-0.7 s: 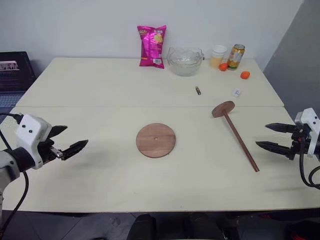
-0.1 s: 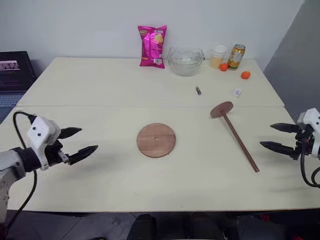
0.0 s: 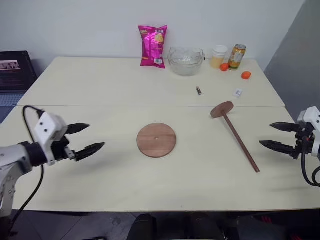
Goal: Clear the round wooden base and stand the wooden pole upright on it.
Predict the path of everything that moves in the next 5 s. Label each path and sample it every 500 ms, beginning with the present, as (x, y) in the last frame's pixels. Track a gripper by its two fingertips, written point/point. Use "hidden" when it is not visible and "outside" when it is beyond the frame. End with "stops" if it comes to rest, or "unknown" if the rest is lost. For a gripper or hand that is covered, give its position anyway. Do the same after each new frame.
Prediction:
wooden pole with round top: (234, 129) (234, 129) (234, 129) (234, 129) (235, 128) (211, 101) (188, 74) (157, 70) (143, 88) (144, 92) (143, 94)
left gripper: (90, 125)/(106, 143) (118, 125)/(129, 146) (145, 126)/(153, 150) (151, 129)/(158, 153) (151, 132)/(158, 156) (130, 132)/(140, 155) (109, 133)/(121, 153) (101, 134)/(115, 152) (104, 135)/(118, 154) (107, 135)/(119, 156) (107, 135)/(119, 155)
right gripper: (270, 125)/(259, 142) (254, 125)/(245, 137) (238, 125)/(230, 132) (234, 127)/(228, 132) (235, 128)/(230, 133) (208, 110)/(203, 114) (180, 91)/(177, 95) (150, 89)/(147, 94) (140, 102)/(136, 107) (142, 106)/(139, 110) (142, 107)/(138, 112)

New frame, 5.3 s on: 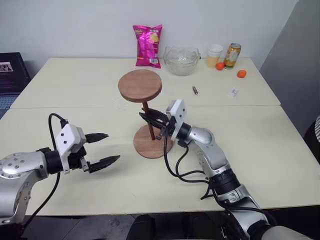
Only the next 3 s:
right gripper: (142, 109)/(138, 113) (142, 110)/(138, 114) (141, 111)/(138, 116) (148, 120)/(144, 125) (155, 130)/(150, 137) (155, 125)/(147, 137) (158, 126)/(148, 144)

